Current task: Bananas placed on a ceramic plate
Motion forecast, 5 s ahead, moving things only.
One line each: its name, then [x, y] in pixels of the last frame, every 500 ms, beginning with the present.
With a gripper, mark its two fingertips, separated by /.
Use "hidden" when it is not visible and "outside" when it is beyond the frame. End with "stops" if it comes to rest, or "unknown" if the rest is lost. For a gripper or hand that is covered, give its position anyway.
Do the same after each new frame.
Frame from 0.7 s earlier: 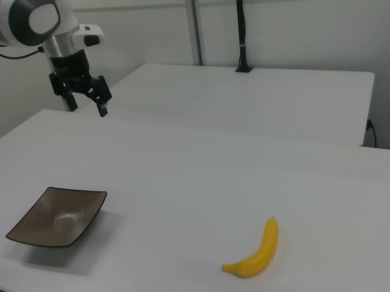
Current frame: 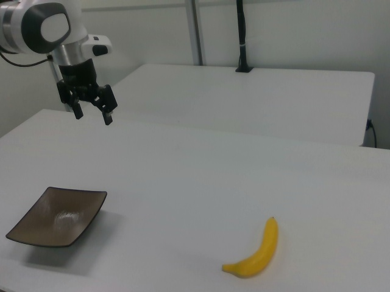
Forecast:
yellow banana: [261, 255] [261, 255] [261, 255] [261, 255] [261, 255] [261, 255] [261, 255] [261, 255] [261, 255] [256, 250] [242, 238]
gripper: [108, 124]/[81, 118] [108, 123]/[81, 119] [121, 123]/[92, 120] [164, 126]/[135, 119] [229, 163]/[199, 153] [264, 204]/[232, 191] [272, 234]/[240, 221] [279, 254]/[248, 240] [280, 263]/[250, 250] [271, 262]/[260, 257] [260, 247]/[248, 243]

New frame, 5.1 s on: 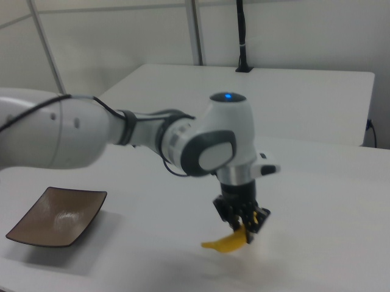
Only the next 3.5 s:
yellow banana: [239, 235] [169, 200] [100, 164] [72, 179] [60, 194] [62, 208] [64, 212] [65, 216]
gripper: [250, 241]/[239, 237] [193, 192]/[182, 189] [117, 167]/[106, 166] [75, 175]/[67, 173] [69, 208]/[62, 205] [68, 215]/[61, 212] [74, 207]/[55, 198] [78, 148]/[58, 140]

